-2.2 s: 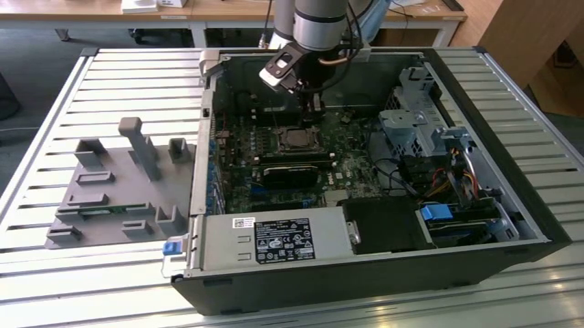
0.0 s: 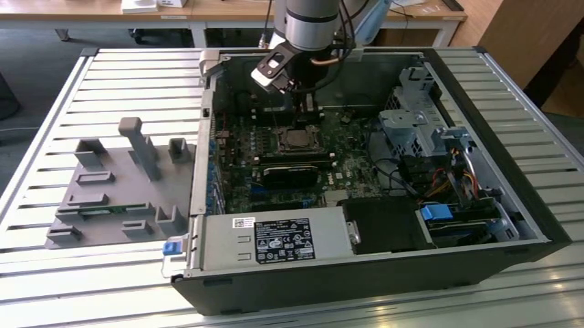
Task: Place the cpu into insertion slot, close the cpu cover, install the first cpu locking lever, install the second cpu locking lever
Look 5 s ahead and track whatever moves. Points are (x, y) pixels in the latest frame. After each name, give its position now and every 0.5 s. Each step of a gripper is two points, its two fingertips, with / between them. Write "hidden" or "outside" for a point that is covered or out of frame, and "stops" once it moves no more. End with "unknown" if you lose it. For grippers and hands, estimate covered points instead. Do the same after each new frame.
gripper: (299, 133)/(299, 132) (299, 132)/(299, 132) (300, 131)/(300, 131) (300, 129)/(300, 129) (300, 126)/(300, 126) (301, 122)/(300, 122) stops

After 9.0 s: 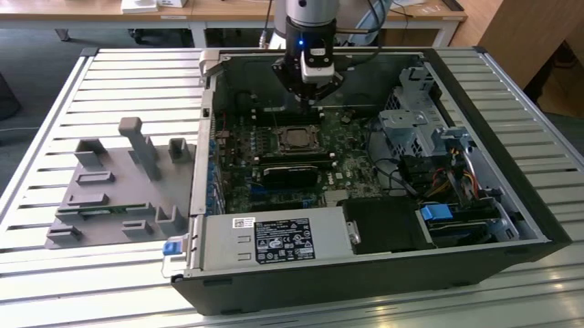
gripper: (305, 118)/(305, 118) (306, 118)/(305, 118) (306, 118)/(306, 118) (305, 117)/(304, 117) (304, 116)/(304, 116) (304, 116)/(303, 116) (304, 116)/(303, 116) (303, 116)/(303, 116) (302, 116)/(302, 116) (299, 116)/(299, 116) (291, 117)/(291, 117)

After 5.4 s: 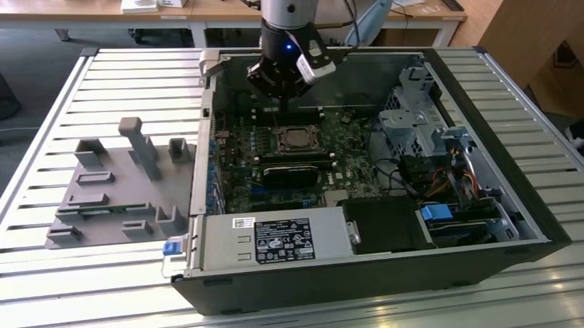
thin metal CPU locking lever: (275, 118) (275, 118) (275, 118) (275, 118) (275, 118) (275, 118) (275, 118) (275, 118) (278, 118) (283, 118) (288, 118)
gripper: (284, 117)/(284, 117) (278, 118)/(278, 118) (273, 118)/(272, 118) (268, 118)/(268, 118) (267, 118)/(266, 118) (266, 117)/(266, 117) (266, 116)/(266, 116) (267, 115)/(267, 115) (269, 114)/(269, 114) (274, 114)/(274, 114) (279, 114)/(279, 114)

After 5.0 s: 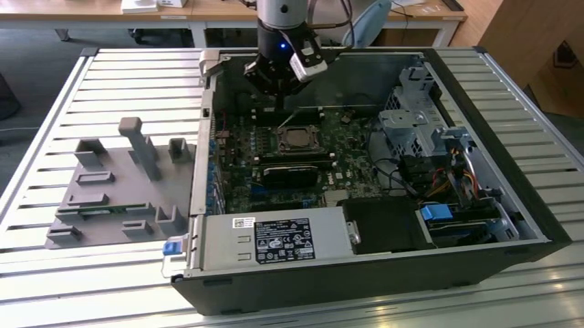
gripper: (279, 114)/(279, 114) (286, 115)/(285, 115) (287, 114)/(287, 114) (287, 115)/(287, 115) (289, 116)/(289, 116) (290, 116)/(290, 116) (291, 117)/(290, 117) (292, 118)/(292, 118) stops

